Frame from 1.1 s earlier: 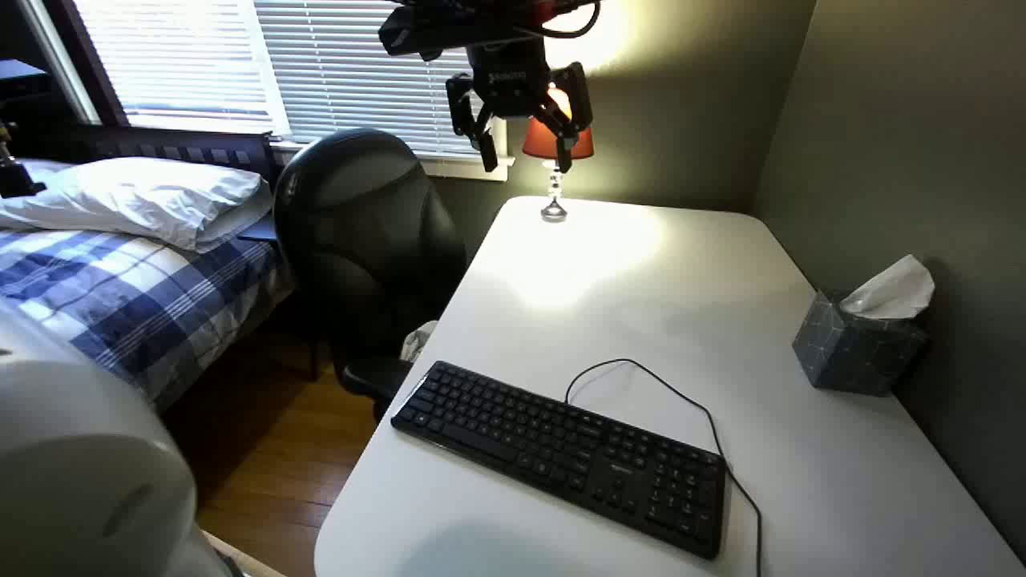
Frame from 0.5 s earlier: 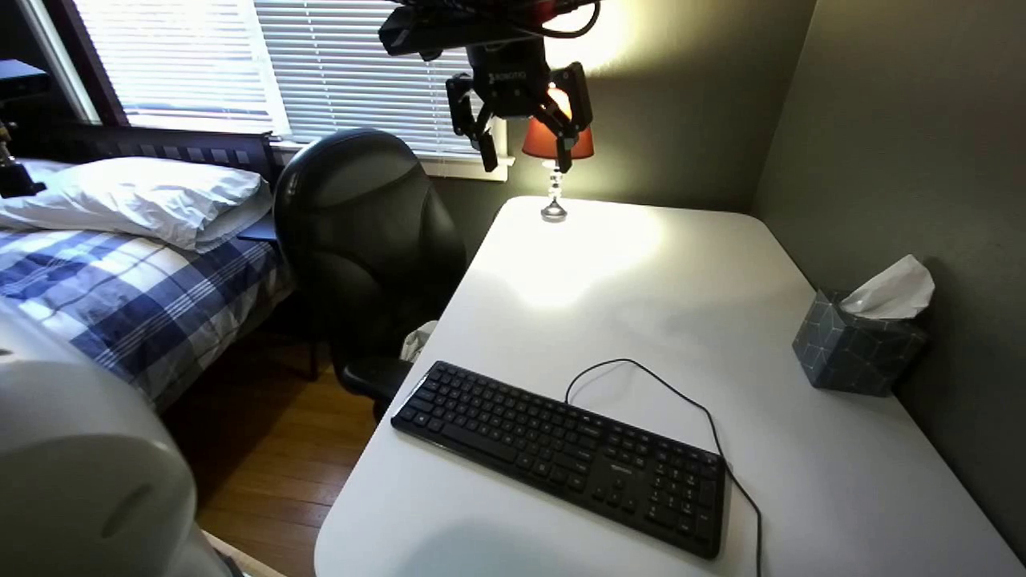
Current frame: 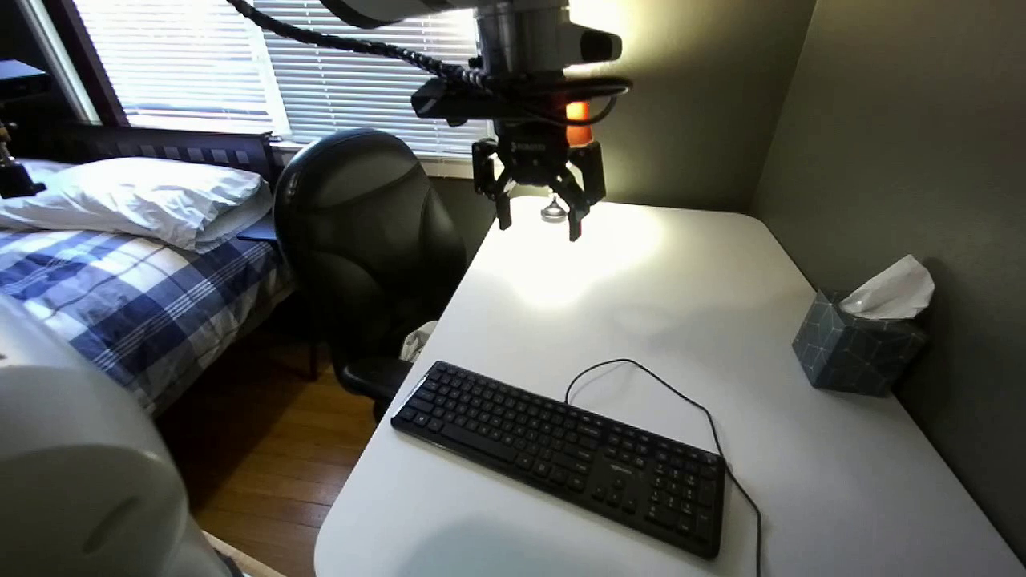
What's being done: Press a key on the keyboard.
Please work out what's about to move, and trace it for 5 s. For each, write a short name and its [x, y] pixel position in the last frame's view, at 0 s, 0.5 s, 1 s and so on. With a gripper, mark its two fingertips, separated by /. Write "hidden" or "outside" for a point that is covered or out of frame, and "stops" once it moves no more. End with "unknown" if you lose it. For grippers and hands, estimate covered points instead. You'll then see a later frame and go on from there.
gripper: [576, 240]/[512, 231] [570, 339]/[518, 311] [579, 381]/[543, 338] [592, 412]/[566, 363] [601, 427]/[591, 402] [600, 440]/[600, 440] [602, 466]/[602, 465] [602, 492]/[602, 491] [597, 493]/[597, 492] stops

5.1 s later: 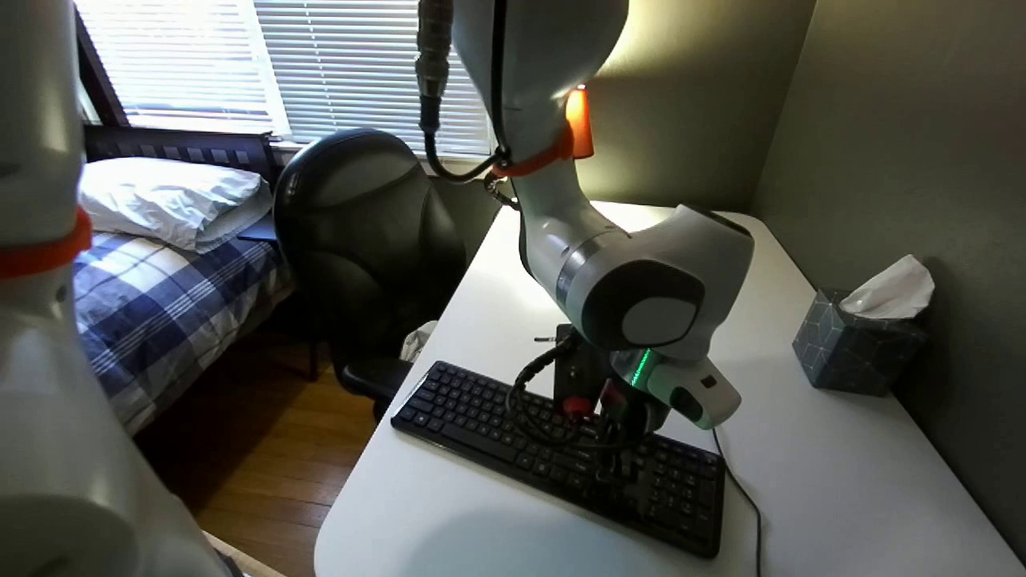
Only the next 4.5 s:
gripper: [596, 487]/[596, 487] [596, 486]/[596, 485] [596, 484]/[596, 484] [598, 484]/[598, 484] [602, 485]/[602, 484] [603, 488]/[602, 477] [619, 500]/[612, 454] [638, 496]/[617, 436] [646, 477]/[615, 415] [665, 441]/[630, 375]

